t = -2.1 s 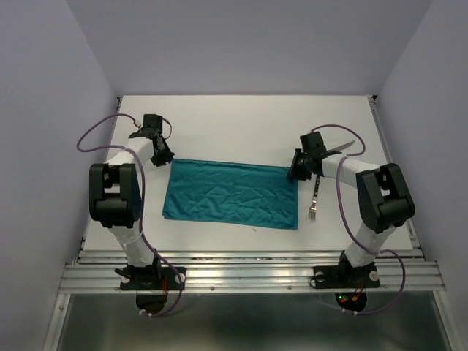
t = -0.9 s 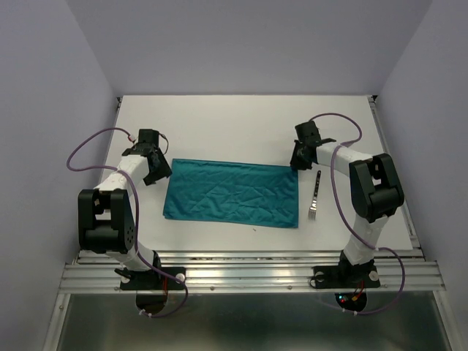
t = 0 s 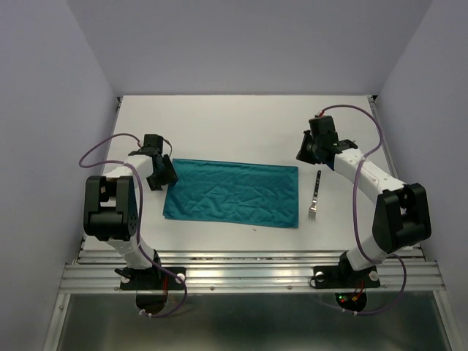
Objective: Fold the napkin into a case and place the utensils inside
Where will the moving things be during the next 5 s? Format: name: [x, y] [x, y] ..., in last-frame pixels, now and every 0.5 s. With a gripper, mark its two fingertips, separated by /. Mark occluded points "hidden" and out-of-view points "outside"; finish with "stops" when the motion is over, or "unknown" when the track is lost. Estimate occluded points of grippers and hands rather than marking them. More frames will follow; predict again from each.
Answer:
teal cloth napkin: [232, 193] [232, 193] [234, 193] [235, 193] [237, 192] [242, 192] [245, 192] [246, 191] [247, 190] [250, 191] [251, 192]
robot's left gripper: [162, 188]/[174, 183] [167, 187]/[174, 184] [175, 184]/[175, 184] [175, 180]/[175, 180] [181, 174]/[181, 174] [193, 169]/[193, 169] [223, 165]/[223, 165] [260, 167]/[260, 167] [267, 168]/[267, 168] [268, 170]/[268, 170] [270, 173]/[270, 173]
robot's right gripper: [298, 156]/[300, 157] [299, 159]/[301, 160] [299, 160]/[301, 161] [302, 186]/[307, 187] [297, 196]/[302, 198] [294, 195]/[294, 195] [282, 192]/[282, 192] [273, 192]/[273, 192] [266, 189]/[266, 189] [280, 184]/[285, 186] [290, 186]/[295, 188]

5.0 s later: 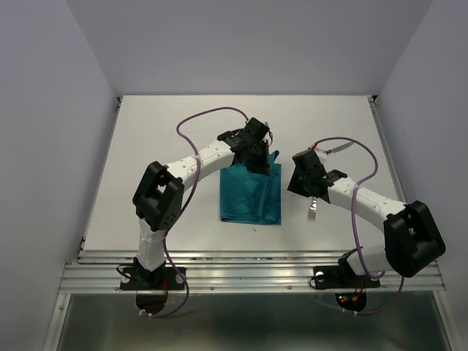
robot's left gripper: [270, 173]/[270, 173] [273, 176]/[273, 176] [274, 177]/[274, 177] [278, 182]/[278, 182] [278, 181]/[280, 181] [275, 176]/[287, 175] [244, 187]/[253, 185] [230, 208]/[238, 207] [223, 214]/[230, 212] stops
robot's right gripper: [290, 186]/[295, 188] [283, 192]/[288, 194] [279, 195]/[279, 195] [277, 193]/[277, 193] [280, 194]/[284, 195] [296, 193]/[303, 195] [283, 196]/[290, 198] [256, 196]/[263, 197] [254, 198]/[260, 198] [266, 211]/[273, 212] [280, 219]/[287, 219]

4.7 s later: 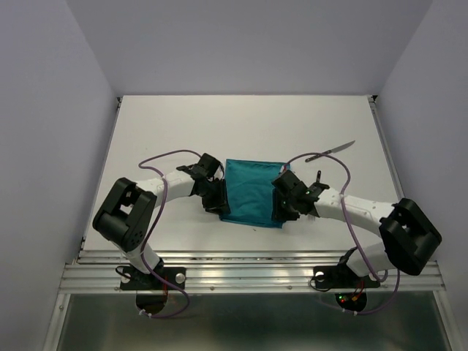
teal cloth napkin: [254, 193] [255, 193] [255, 193] [255, 193] [256, 193] [258, 194] [263, 198] stops
robot's left gripper: [223, 213]/[230, 212] [222, 212]/[229, 210] [214, 216]/[227, 213] [217, 218]/[227, 215] [224, 218]/[225, 217] [226, 217]/[226, 217] [226, 217]/[226, 216] [221, 216]/[227, 214] [216, 216]/[229, 212] [227, 216]/[227, 216] [228, 216]/[228, 216]
robot's right gripper: [272, 218]/[279, 218] [281, 216]/[291, 217] [281, 219]/[291, 222] [280, 218]/[286, 220] [284, 220]/[284, 220] [283, 218]/[283, 218] [284, 232]/[284, 232] [286, 232]/[293, 234] [283, 222]/[291, 225] [284, 221]/[293, 224] [280, 229]/[285, 230]

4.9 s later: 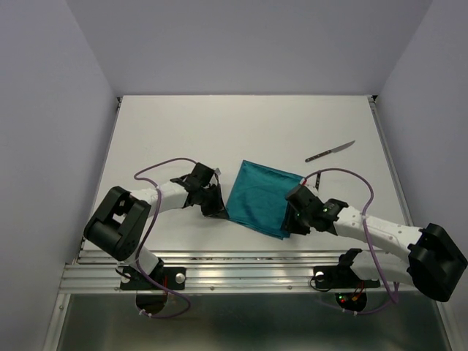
teal cloth napkin: [265, 200] [265, 200] [266, 201] [266, 202] [264, 200] [260, 197] [254, 192] [249, 188] [248, 189] stops
robot's left gripper: [228, 216]/[228, 216] [227, 215]/[227, 215] [227, 215]/[227, 215] [226, 215]/[226, 215] [226, 214]/[226, 214] [219, 209]/[219, 209] [217, 211]/[217, 211] [217, 210]/[217, 210] [216, 211]/[216, 211] [215, 215]/[215, 215] [212, 192]/[223, 187]
robot's right gripper: [281, 228]/[287, 230] [276, 232]/[281, 233] [271, 233]/[277, 233] [265, 239]/[277, 235] [269, 238]/[273, 237] [267, 225]/[267, 225] [266, 220]/[273, 217] [269, 218]/[269, 218] [271, 213]/[271, 213] [272, 217]/[272, 217] [269, 201]/[271, 201]

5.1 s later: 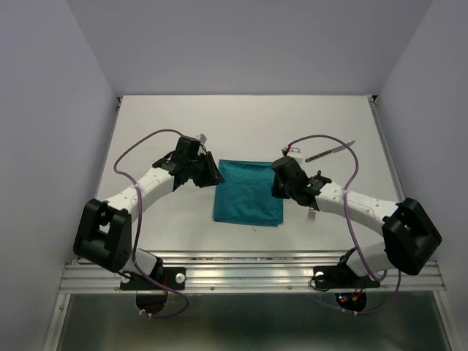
robot's left gripper: [220, 182]/[223, 180] [231, 167]/[231, 167] [232, 168]/[232, 168] [230, 168]/[230, 168] [231, 168]/[231, 168] [228, 164]/[229, 163] [216, 165]/[219, 164] [207, 196]/[210, 195] [208, 199]/[210, 199] stops
robot's right gripper: [272, 188]/[273, 188] [272, 166]/[274, 167] [262, 161]/[264, 161] [272, 164]/[274, 164] [279, 165]/[280, 165] [282, 147]/[285, 148] [278, 206]/[283, 207] [274, 216]/[279, 217] [277, 217]/[282, 218] stops

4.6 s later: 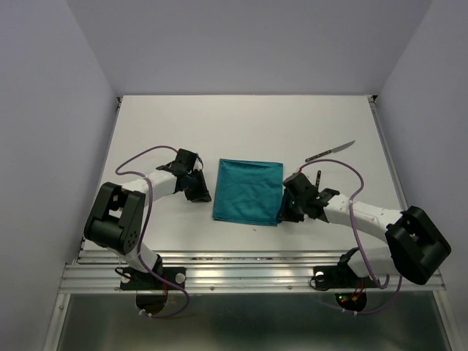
robot's right gripper: [277, 217]/[280, 218] [278, 217]/[278, 217] [263, 196]/[263, 196] [240, 175]/[240, 175] [232, 168]/[232, 168] [229, 166]/[229, 166] [229, 165]/[229, 165] [227, 162]/[227, 162] [228, 162]/[228, 162] [226, 162]/[230, 162] [236, 156]/[241, 157]

